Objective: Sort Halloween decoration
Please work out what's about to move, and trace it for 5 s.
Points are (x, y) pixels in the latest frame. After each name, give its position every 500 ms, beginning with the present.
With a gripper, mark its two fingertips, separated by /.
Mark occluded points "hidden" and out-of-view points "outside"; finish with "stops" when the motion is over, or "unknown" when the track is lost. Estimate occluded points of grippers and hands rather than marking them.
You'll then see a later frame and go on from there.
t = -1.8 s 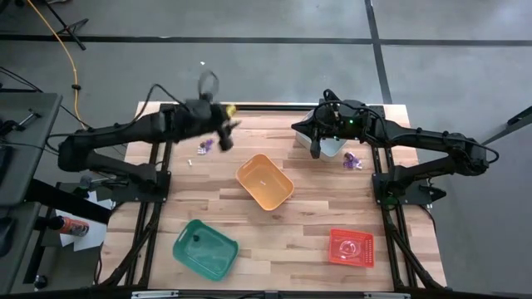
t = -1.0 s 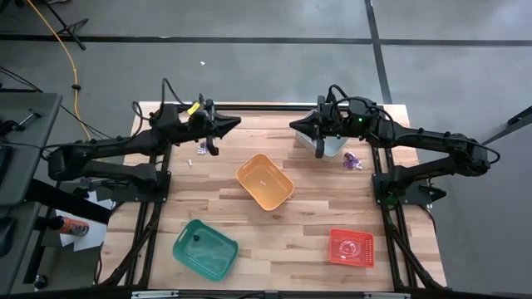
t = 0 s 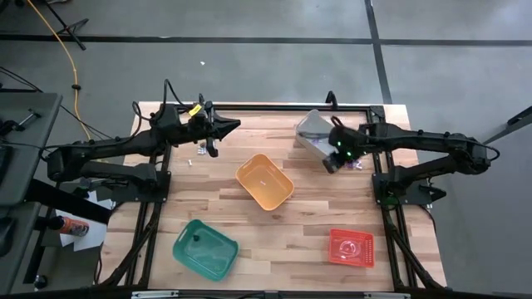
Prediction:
purple spider decoration: (347, 164) hidden hidden hidden hidden hidden hidden (293, 140) (283, 135) (276, 131) hidden
robot's right gripper: (333, 162)/(338, 159) (342, 171)/(351, 169) (341, 162)/(350, 162) (342, 163)/(348, 163) (343, 163)/(346, 163) (344, 163)/(345, 163) (339, 169)/(339, 169) (298, 160)/(298, 160) (279, 132)/(279, 132) (277, 130)/(277, 130) (317, 128)/(317, 128)

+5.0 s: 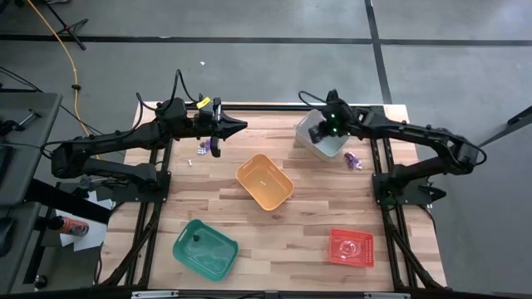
robot's left gripper: (247, 125)/(247, 125) (247, 123)/(247, 123) (247, 121)/(247, 121) (247, 122)/(247, 122) (247, 122)/(247, 122) (235, 109)/(236, 111) (201, 131)/(210, 135) (199, 138)/(209, 140) (200, 142)/(208, 142) (199, 144)/(206, 144) (200, 146)/(205, 146)
robot's right gripper: (317, 128)/(317, 128) (324, 137)/(324, 137) (322, 133)/(329, 132) (291, 104)/(295, 99) (282, 127)/(282, 126) (282, 126)/(282, 125) (282, 123)/(282, 123) (283, 126)/(283, 126) stops

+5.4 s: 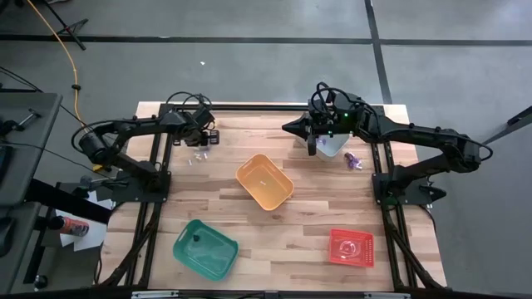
black spider decoration: hidden hidden (239, 138) (240, 137) (234, 158) hidden hidden hidden (196, 259) stops
robot's left gripper: (201, 143)/(203, 143) (204, 135)/(206, 135) (239, 128)/(239, 130) (240, 136)/(240, 139) (235, 156)/(235, 160) (198, 232)/(197, 235) (202, 241)/(201, 245) (203, 239)/(201, 245) (200, 235)/(197, 244) (212, 154)/(214, 163) (245, 114)/(246, 116)

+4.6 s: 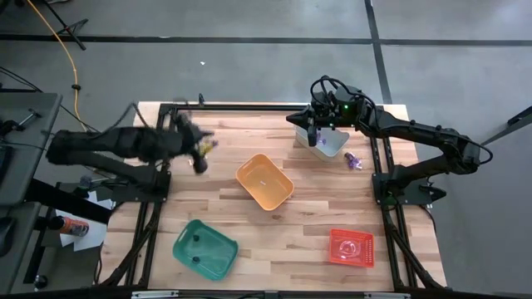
robot's left gripper: (214, 135)/(217, 143) (253, 118)/(253, 118) (262, 120)/(262, 120) stops
robot's right gripper: (287, 119)/(287, 118) (287, 119)/(287, 119) (287, 118)/(287, 118) (287, 117)/(287, 117) (285, 120)/(285, 120) (322, 143)/(324, 140) (345, 167)/(353, 162) (341, 163)/(349, 159) (341, 157)/(348, 152) stops

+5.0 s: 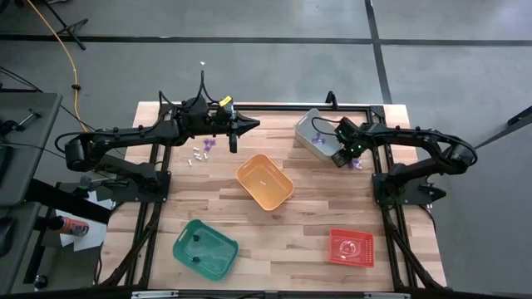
black spider decoration: hidden hidden hidden hidden hidden hidden hidden hidden hidden (311, 145) (290, 135)
robot's left gripper: (260, 123)/(260, 123) (260, 123)/(260, 123) (260, 123)/(260, 123) (260, 123)/(260, 123) (260, 123)/(260, 123) (260, 123)/(260, 123) (260, 123)/(260, 123) (260, 123)/(260, 123) (251, 112)/(251, 112) (231, 107)/(231, 107) (234, 113)/(234, 113)
robot's right gripper: (344, 158)/(348, 155) (343, 154)/(346, 153) (342, 153)/(345, 152) (345, 155)/(349, 154) (344, 154)/(350, 153) (343, 153)/(349, 151) (343, 155)/(348, 153) (345, 153)/(346, 153) (342, 149)/(344, 149) (315, 146)/(316, 145) (290, 135)/(290, 133)

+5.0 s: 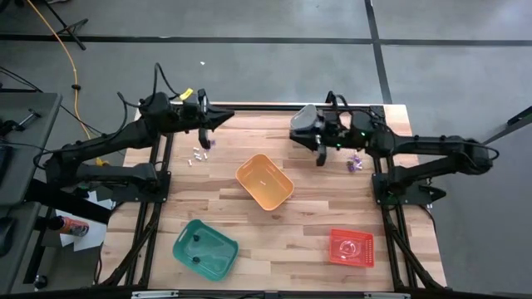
black spider decoration: (290, 135) (272, 132) (273, 130) (258, 177) (239, 220) hidden hidden hidden (224, 243) stops
robot's left gripper: (234, 113)/(234, 113) (243, 124)/(243, 124) (243, 124)/(243, 124) (242, 122)/(242, 123) (242, 123)/(242, 123) (242, 123)/(242, 123) (242, 123)/(242, 123) (242, 123)/(242, 123) (242, 122)/(242, 122) (242, 121)/(242, 121) (241, 127)/(241, 127)
robot's right gripper: (290, 135)/(290, 133) (273, 132)/(273, 130) (274, 131)/(274, 129) (258, 177)/(258, 175) (241, 223)/(241, 219) (223, 245)/(222, 241) (224, 248)/(223, 243) (226, 254)/(223, 241) (250, 228)/(246, 217) (291, 205)/(291, 205) (286, 147)/(286, 147)

